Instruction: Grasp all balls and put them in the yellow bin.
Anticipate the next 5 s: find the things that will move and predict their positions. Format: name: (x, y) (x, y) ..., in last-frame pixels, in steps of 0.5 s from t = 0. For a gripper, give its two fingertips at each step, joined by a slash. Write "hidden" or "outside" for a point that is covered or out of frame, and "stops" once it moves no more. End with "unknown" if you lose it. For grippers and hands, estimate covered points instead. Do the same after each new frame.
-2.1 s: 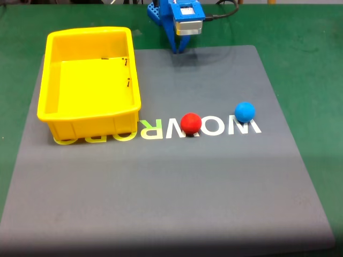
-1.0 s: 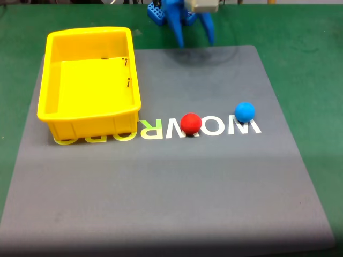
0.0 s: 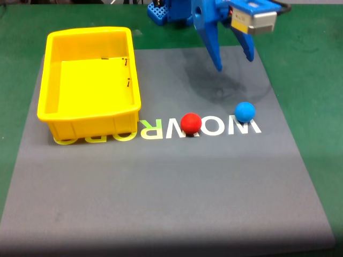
blue ball: (245, 112) (245, 112) (245, 112) (245, 112) (242, 114) (241, 103) (232, 82) (136, 57) (76, 44) (92, 98) (93, 97)
blue robot gripper: (220, 71)/(251, 60) (225, 101)/(254, 90) (227, 116)/(256, 104) (232, 126)/(260, 114) (236, 129)/(255, 120) (237, 118)/(251, 114) (225, 95)/(242, 93) (126, 68)/(144, 71) (62, 49)/(82, 57) (68, 52)/(122, 64) (143, 61)/(196, 61)

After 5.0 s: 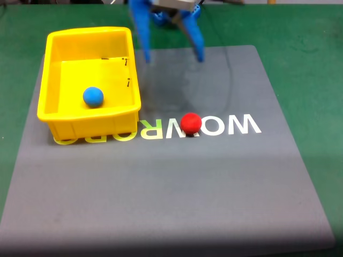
red ball: (191, 123) (191, 123) (191, 123) (191, 123) (190, 123) (187, 123) (181, 112) (147, 82) (114, 51) (98, 43) (108, 67)
blue robot gripper: (148, 62)/(201, 61) (175, 104)/(220, 96) (173, 124)/(217, 116) (174, 137)/(214, 127) (178, 138)/(212, 130) (181, 137)/(196, 134) (174, 125)/(190, 125) (138, 94)/(155, 96) (103, 62)/(120, 66) (81, 43)/(99, 49) outside

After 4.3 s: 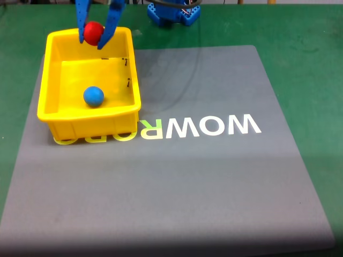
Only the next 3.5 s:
red ball: (94, 33) (104, 57) (114, 82) (124, 106) stops
blue robot gripper: (81, 43)/(99, 49) outside outside outside outside (169, 51)/(175, 50) (174, 55)/(178, 54) (175, 52)/(180, 52)

